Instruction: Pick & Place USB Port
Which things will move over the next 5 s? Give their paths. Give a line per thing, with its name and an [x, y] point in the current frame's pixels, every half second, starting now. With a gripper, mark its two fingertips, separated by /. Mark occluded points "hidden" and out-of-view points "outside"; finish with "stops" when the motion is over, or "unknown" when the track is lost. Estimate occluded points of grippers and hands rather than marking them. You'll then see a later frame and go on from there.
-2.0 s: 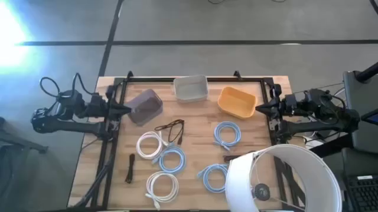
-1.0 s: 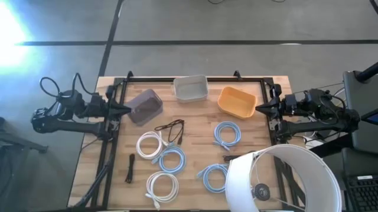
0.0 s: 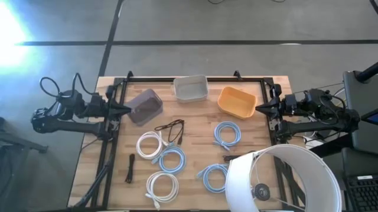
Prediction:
robot's left gripper: [139, 111]/[139, 112] [139, 111]/[139, 112] [139, 111]/[139, 112] [139, 111]/[139, 112] [139, 111]/[139, 112] [139, 111]/[139, 112] [139, 111]/[139, 112] [139, 111]/[139, 112] [139, 110]/[139, 111] [139, 108]/[139, 110] [160, 125]/[160, 126]
robot's right gripper: [256, 109]/[255, 108] [256, 109]/[255, 108] [256, 109]/[255, 108] [256, 109]/[255, 108] [256, 109]/[255, 108] [256, 109]/[255, 108] [256, 109]/[255, 108] [256, 109]/[255, 108] [256, 109]/[255, 108] [255, 108]/[255, 108] [232, 118]/[232, 118]

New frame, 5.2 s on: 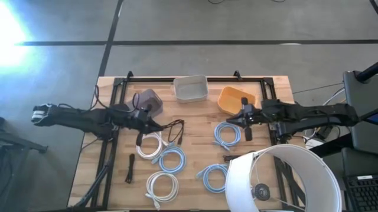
coiled blue cable: [227, 135] [227, 135] [227, 135] [227, 135] [227, 134] [228, 134] [229, 130] [231, 115] [234, 105] [237, 104] [237, 107]
robot's right gripper: [226, 121]/[226, 121] [214, 122]/[214, 121] [212, 128]/[212, 125] [221, 132]/[221, 127] [233, 140]/[233, 134] [235, 147]/[235, 141] [235, 145]/[235, 144] [230, 132]/[230, 132] [239, 113]/[239, 112] [239, 116]/[240, 115] [238, 114]/[241, 109]

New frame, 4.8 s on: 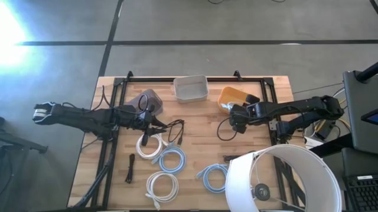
coiled blue cable: [215, 178] [215, 178] [215, 178] [215, 178] [216, 177] [216, 174] [219, 137] [224, 108] [236, 104] stops
robot's right gripper: [239, 114]/[241, 110] [237, 113]/[240, 107] [224, 126]/[226, 120] [213, 161]/[211, 153] [215, 172]/[213, 164] [214, 166]/[214, 165] [208, 137]/[209, 135] [236, 97]/[238, 96] [246, 99]/[247, 98] [246, 101]/[250, 98] [240, 98]/[245, 95]

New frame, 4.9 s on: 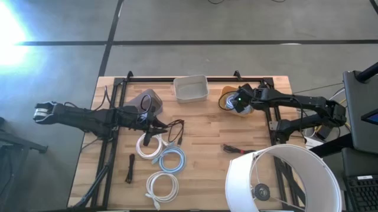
coiled blue cable: [171, 160] [171, 160] [171, 160] [171, 160] [171, 161] [178, 151] [182, 140] [184, 135] [186, 133] [187, 130] [189, 129]
robot's left gripper: [168, 127]/[167, 131] [172, 136]/[171, 140] [180, 152]/[178, 156] [178, 146]/[176, 154] [176, 148]/[176, 153] [182, 143]/[182, 144] [185, 128]/[185, 128] [185, 127]/[185, 127] [186, 124]/[186, 125] [187, 124]/[187, 125] [189, 129]/[189, 129]
robot's right gripper: [243, 98]/[248, 94] [223, 108]/[226, 103] [214, 122]/[215, 117] [211, 127]/[213, 122] [204, 135]/[205, 129] [199, 136]/[200, 131] [192, 133]/[193, 127] [191, 134]/[191, 128] [187, 132]/[188, 127] [190, 127]/[192, 122] [190, 126]/[192, 120]

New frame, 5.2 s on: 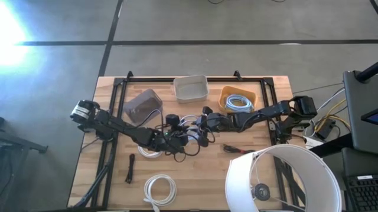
coiled blue cable: [190, 128] [202, 117] [215, 105] [224, 101] [232, 99] [238, 98] stops
robot's right gripper: [190, 126]/[191, 122] [196, 123]/[196, 123] [219, 105]/[219, 105] [243, 101]/[243, 101] [246, 101]/[246, 100] [245, 99]/[248, 96] [244, 93]/[249, 90] [247, 99]/[248, 98] [242, 104]/[242, 104] [238, 109]/[238, 109] [235, 110]/[235, 110]

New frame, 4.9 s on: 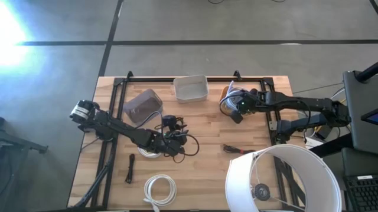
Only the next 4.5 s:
robot's left gripper: [186, 125]/[188, 130] [177, 125]/[179, 131] [168, 123]/[170, 128] stops
robot's right gripper: [236, 107]/[236, 107] [224, 118]/[224, 118] [222, 122]/[222, 122] [218, 124]/[218, 124] [218, 126]/[218, 126] [217, 126]/[217, 126] [218, 129]/[218, 129] [225, 137]/[225, 137] [226, 142]/[226, 142] [227, 145]/[227, 143]

